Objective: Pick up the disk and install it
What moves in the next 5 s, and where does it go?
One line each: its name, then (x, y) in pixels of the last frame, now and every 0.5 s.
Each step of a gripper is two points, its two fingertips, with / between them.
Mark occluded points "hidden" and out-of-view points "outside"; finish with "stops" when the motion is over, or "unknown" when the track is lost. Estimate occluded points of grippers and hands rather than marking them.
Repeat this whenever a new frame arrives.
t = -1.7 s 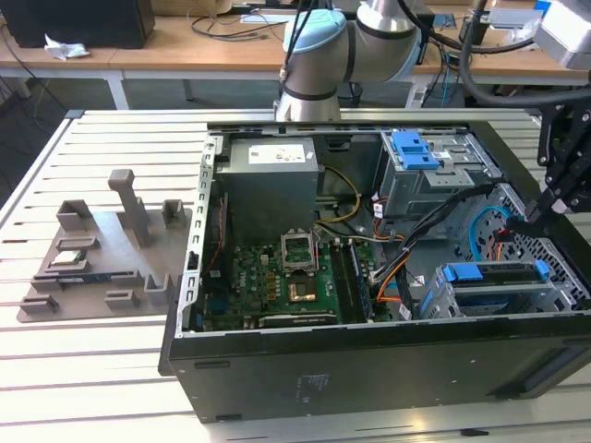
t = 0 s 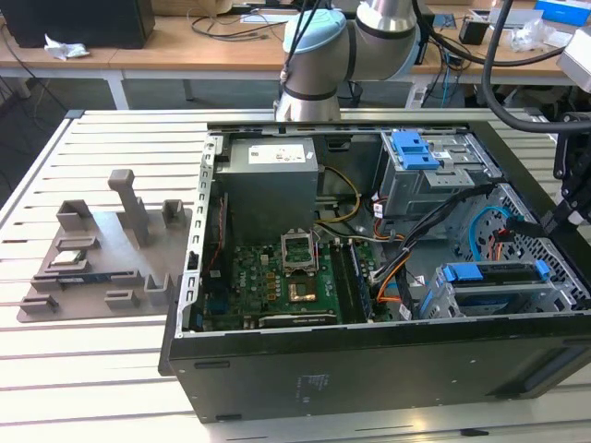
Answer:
black power connector with colored wires: (504, 236) (504, 236) (504, 236) (504, 236) (504, 236) (504, 236) (504, 234) (504, 233) (511, 239) (519, 250) (518, 256)
gripper: (547, 230)/(547, 231) (547, 230)/(547, 231) (542, 223)/(552, 238) (540, 217)/(553, 237) (531, 209)/(544, 228) (516, 211)/(527, 229) (515, 217)/(525, 235) (518, 224)/(521, 228) (520, 230)/(523, 235) (515, 246)/(518, 251) (514, 252)/(517, 257)

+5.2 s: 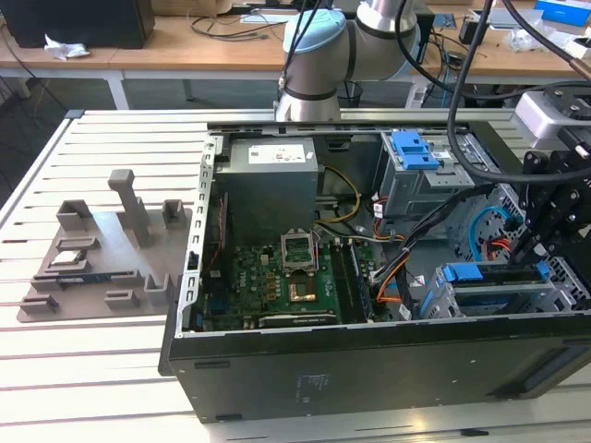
gripper: (514, 254)/(517, 259) (513, 255)/(516, 260) (512, 256)/(515, 261) (511, 257)/(514, 262) (509, 259)/(512, 265) (509, 260)/(511, 265) (512, 247)/(521, 262) (523, 242)/(524, 243) (525, 240)/(525, 240) (526, 239)/(526, 240) (524, 233)/(531, 244)

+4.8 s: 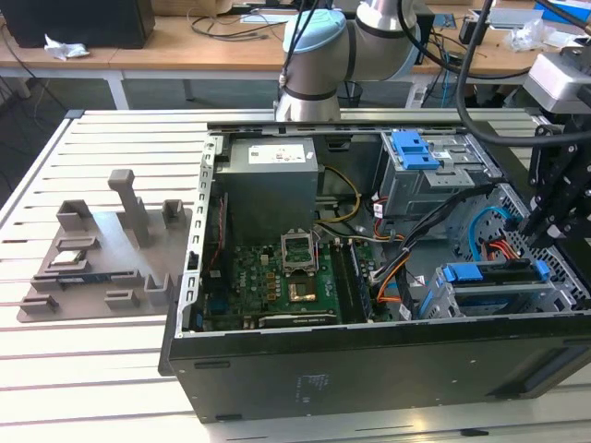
SATA connector with blue cable: (512, 224) (512, 224) (512, 224) (512, 224) (512, 224) (511, 225) (509, 227) (509, 229) (512, 238) (510, 249) (507, 259)
gripper: (523, 234)/(529, 244) (530, 232)/(536, 242) (520, 220)/(526, 230) (520, 214)/(526, 224) (510, 214)/(516, 224) (506, 220)/(512, 230) (505, 221)/(511, 231) (507, 224)/(509, 228) (512, 236)/(514, 240) (512, 249)/(515, 253) (508, 254)/(510, 259)

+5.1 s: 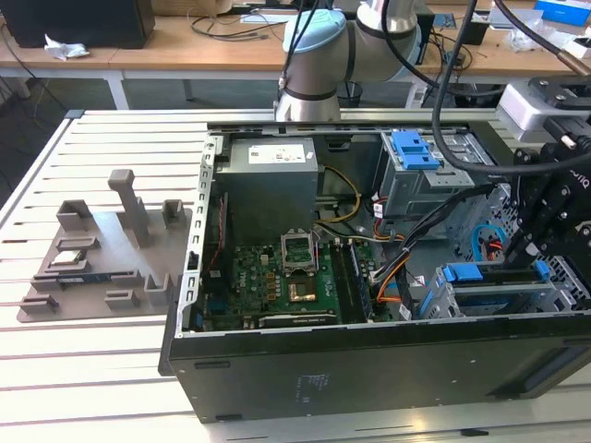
gripper: (507, 255)/(510, 259) (505, 257)/(508, 262) (504, 258)/(506, 263) (501, 258)/(504, 262) (500, 258)/(503, 262) (498, 259)/(501, 263) (493, 260)/(496, 264) (491, 261)/(494, 266) (491, 260)/(494, 264) (495, 259)/(498, 263) (497, 258)/(500, 263)

